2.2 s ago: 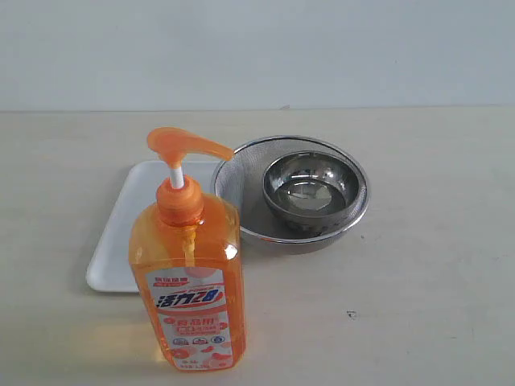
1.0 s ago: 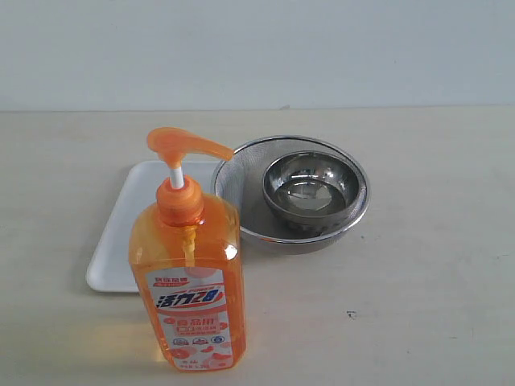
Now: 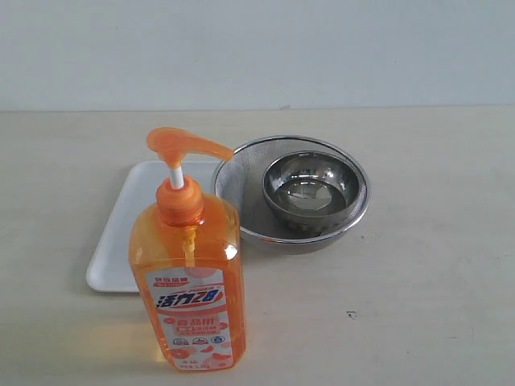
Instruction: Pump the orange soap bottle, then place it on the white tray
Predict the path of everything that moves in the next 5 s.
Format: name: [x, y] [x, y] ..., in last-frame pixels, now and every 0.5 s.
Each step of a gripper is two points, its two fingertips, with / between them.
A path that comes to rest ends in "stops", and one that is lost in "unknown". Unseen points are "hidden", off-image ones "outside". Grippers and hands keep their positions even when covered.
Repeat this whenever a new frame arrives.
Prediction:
right gripper: outside outside outside outside outside outside outside [466, 134]/[463, 118] [419, 139]/[417, 123] [407, 163]/[408, 143] [388, 207]/[391, 189]

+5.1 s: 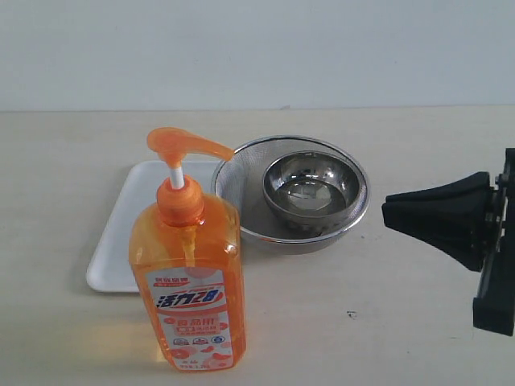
orange soap bottle: [189, 264] [189, 264] [189, 264] [189, 264] [189, 264] [189, 264] [188, 263] [185, 258] [184, 258] [183, 256] [183, 252]
right gripper: [384, 216]/[387, 199] [349, 246]/[360, 218] [313, 276]/[332, 238] [291, 291]/[322, 235] [284, 290]/[317, 219] [259, 300]/[282, 217] [218, 312]/[233, 221] [190, 305]/[208, 217] [169, 318]/[196, 226] [157, 293]/[185, 219] [155, 283]/[183, 219]

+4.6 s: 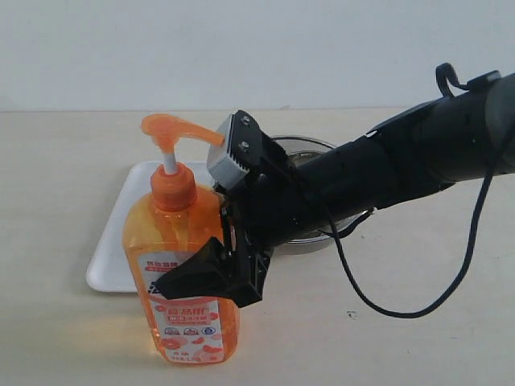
orange soap bottle: [183, 254] [183, 252] [182, 253] [181, 250] [183, 232] [183, 210] [188, 179] [211, 131] [272, 76] [352, 56] [411, 45]
right gripper: [156, 285]/[183, 219] [155, 282]/[183, 219] [155, 283]/[183, 220] [155, 280]/[182, 217] [155, 262]/[181, 199] [154, 247]/[181, 181] [158, 218]/[185, 152] [178, 164]/[209, 106] [233, 91]/[276, 53] [306, 48]/[360, 30] [358, 23]/[414, 17]

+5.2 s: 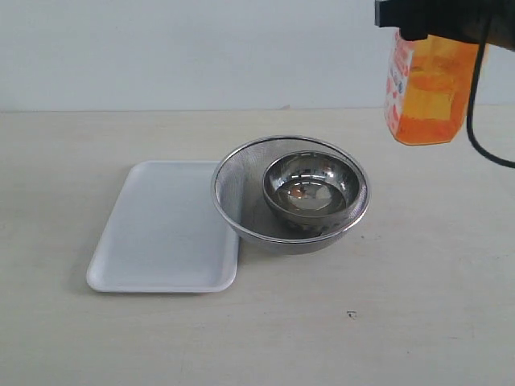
orange soap bottle: [433, 40] [454, 60] [421, 94] [408, 107] [395, 120] [388, 125] [383, 126] stops
right gripper: [377, 14]/[434, 13] [406, 40]/[459, 34] [375, 85]/[419, 68] [367, 100]/[409, 85] [359, 114]/[399, 102] [352, 119]/[391, 107] [347, 121]/[386, 109] stops

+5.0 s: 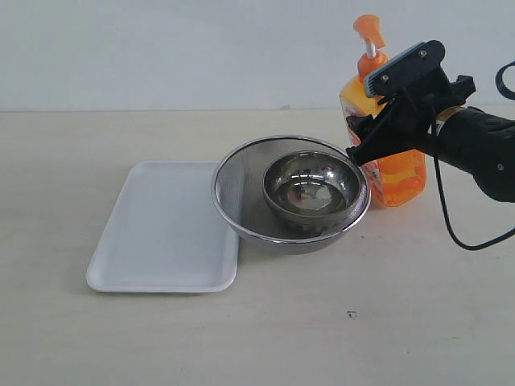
left gripper: outside outside outside outside [160, 43]/[157, 15] [281, 28]/[285, 12] [381, 27]/[389, 9] [423, 42]/[434, 25] [425, 51]/[437, 35] [413, 66]/[423, 54] [406, 77]/[416, 67]

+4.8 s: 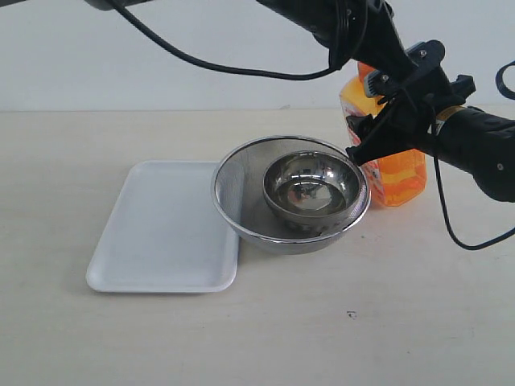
left gripper: [406, 77]/[416, 67] outside outside outside outside outside [375, 19]/[387, 5] [376, 24]/[388, 9] [379, 29]/[391, 13] [378, 32]/[390, 16] [375, 33]/[387, 17]

